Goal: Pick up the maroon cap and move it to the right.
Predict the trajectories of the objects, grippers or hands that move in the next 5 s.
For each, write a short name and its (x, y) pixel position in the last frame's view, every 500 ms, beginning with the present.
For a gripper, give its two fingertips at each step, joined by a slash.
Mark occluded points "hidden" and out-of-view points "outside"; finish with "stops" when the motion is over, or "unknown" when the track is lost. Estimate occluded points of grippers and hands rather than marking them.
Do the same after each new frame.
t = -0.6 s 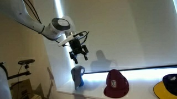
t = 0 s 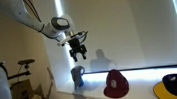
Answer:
gripper: (85, 59)/(77, 61) (71, 35)/(67, 37) (64, 26)/(62, 28) (75, 31)/(74, 33) (93, 48)/(92, 48) (95, 52)/(95, 52) (104, 57)/(104, 54) (112, 66)/(114, 63) (113, 68)/(114, 65) (113, 71)/(115, 68) (108, 67)/(110, 63)

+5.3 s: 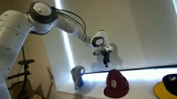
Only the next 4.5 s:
maroon cap: (116, 84) (116, 84) (116, 84) (116, 84) (116, 84) (118, 80) (132, 66) (147, 51) (159, 43) (162, 54)
gripper: (107, 67)/(109, 62) (109, 68)/(112, 64) (109, 72)/(113, 69) (111, 75)/(115, 72) (112, 75)/(114, 73) (115, 71)/(115, 70) (121, 52)/(121, 51) (136, 31)/(136, 30) (150, 34)/(150, 33) (159, 43)/(160, 43)

